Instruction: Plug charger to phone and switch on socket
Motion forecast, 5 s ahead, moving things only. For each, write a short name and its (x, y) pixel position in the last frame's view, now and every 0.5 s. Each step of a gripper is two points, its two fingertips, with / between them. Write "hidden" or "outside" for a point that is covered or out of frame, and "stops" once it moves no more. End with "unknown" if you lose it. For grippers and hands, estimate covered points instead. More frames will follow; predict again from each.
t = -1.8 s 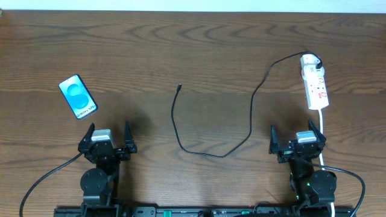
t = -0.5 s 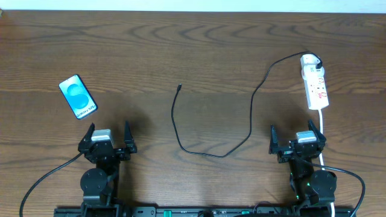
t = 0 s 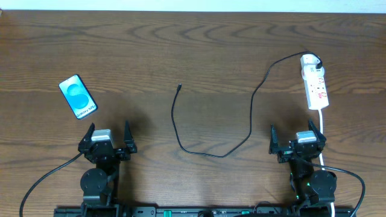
robot's left gripper: (92, 125)/(124, 124) (92, 125)/(124, 124) (92, 125)/(124, 124) (96, 126)/(127, 125) (90, 109)/(123, 107) (86, 85)/(121, 84) (88, 68)/(122, 67) (95, 62)/(129, 61) (90, 52)/(123, 48) (69, 65)/(95, 52) (63, 97)/(86, 83)

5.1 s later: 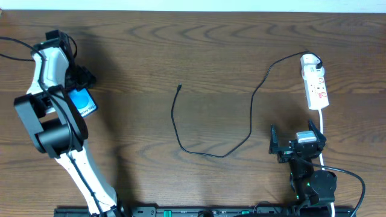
blue-screen smartphone: (78, 96) (78, 96) (78, 96) (78, 97) (81, 97) (93, 97) (112, 94) (120, 93) (129, 92) (137, 91) (148, 88)
robot's left gripper: (66, 100)/(88, 86) (65, 101)/(87, 87) (67, 101)/(88, 87) (69, 102)/(90, 89) (72, 101)/(88, 91) (80, 102)/(96, 91) (109, 96)/(125, 86) (127, 94)/(144, 86) (126, 98)/(144, 92) (129, 93)/(147, 85) (143, 95)/(158, 81)

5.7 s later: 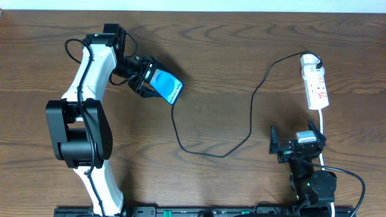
blue-screen smartphone: (163, 84) (167, 82) (172, 80) (174, 79) (175, 77) (176, 77) (176, 76) (177, 75) (176, 75) (170, 79) (156, 87)
robot's left gripper: (163, 93)/(172, 74) (167, 92)/(174, 72) (171, 90)/(176, 69) (174, 88)/(178, 66) (174, 87)/(179, 65) (174, 87)/(179, 65) (174, 87)/(179, 65) (175, 87)/(179, 65) (175, 86)/(179, 64) (169, 90)/(175, 69) (149, 95)/(160, 78)

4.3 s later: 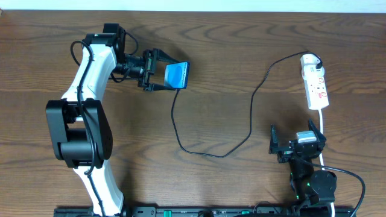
blue-screen smartphone: (176, 75) (160, 85) (150, 90) (147, 91) (146, 92) (146, 92) (149, 91) (152, 89) (156, 86) (161, 86) (167, 87)
robot's left gripper: (174, 87)/(178, 65) (155, 94)/(164, 76) (143, 95)/(156, 80) (140, 94)/(155, 82) (139, 94)/(155, 83) (139, 95)/(155, 84) (140, 95)/(156, 84) (148, 94)/(161, 79) (150, 94)/(160, 76) (154, 95)/(164, 77) (167, 96)/(177, 78)
robot's right gripper: (273, 126)/(307, 121) (273, 126)/(307, 121) (273, 126)/(307, 121) (273, 126)/(307, 121) (273, 126)/(307, 121) (274, 123)/(309, 118) (263, 124)/(294, 116) (245, 94)/(269, 82) (226, 74)/(241, 80) (189, 83)/(202, 87) (175, 89)/(186, 91)

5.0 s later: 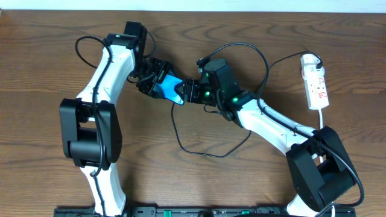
blue-screen smartphone: (167, 87) (173, 89) (177, 88) (194, 68) (198, 50) (192, 45) (189, 43) (186, 43) (184, 44) (183, 44) (177, 43)
robot's left gripper: (167, 96)/(177, 78) (172, 97)/(182, 79) (174, 95)/(182, 81) (169, 83)/(176, 67) (178, 61)/(184, 46) (181, 50)/(186, 37) (183, 49)/(185, 38) (183, 48)/(185, 39) (183, 44)/(184, 42) (183, 43)/(184, 42) (180, 41)/(180, 40)
robot's right gripper: (175, 89)/(186, 91) (179, 91)/(185, 92) (182, 92)/(182, 92) (200, 68)/(200, 68) (207, 48)/(207, 48) (199, 47)/(199, 47) (198, 44)/(198, 44) (192, 49)/(192, 49) (192, 47)/(192, 47) (192, 43)/(191, 49) (195, 44)/(194, 54)

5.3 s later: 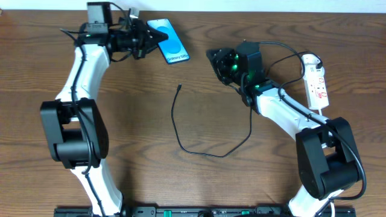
blue-screen smartphone: (168, 41) (123, 40) (118, 40) (118, 40) (118, 40) (118, 40) (129, 40) (138, 34) (151, 34) stops
robot's left gripper: (167, 38)/(167, 37) (122, 37)/(122, 36) (117, 37)/(117, 36) (117, 37)/(117, 36) (117, 37)/(117, 36) (117, 37)/(117, 36) (128, 37)/(128, 36) (140, 31)/(140, 30) (152, 31)/(152, 31) stops
robot's right gripper: (208, 53)/(211, 62) (201, 74)/(207, 77) (170, 85)/(176, 87) (170, 92)/(175, 93) (165, 97)/(167, 97) (166, 92)/(166, 92) (169, 87)/(169, 87) (197, 80)/(197, 80) (185, 91)/(185, 91) (168, 93)/(168, 93) (164, 86)/(164, 86)

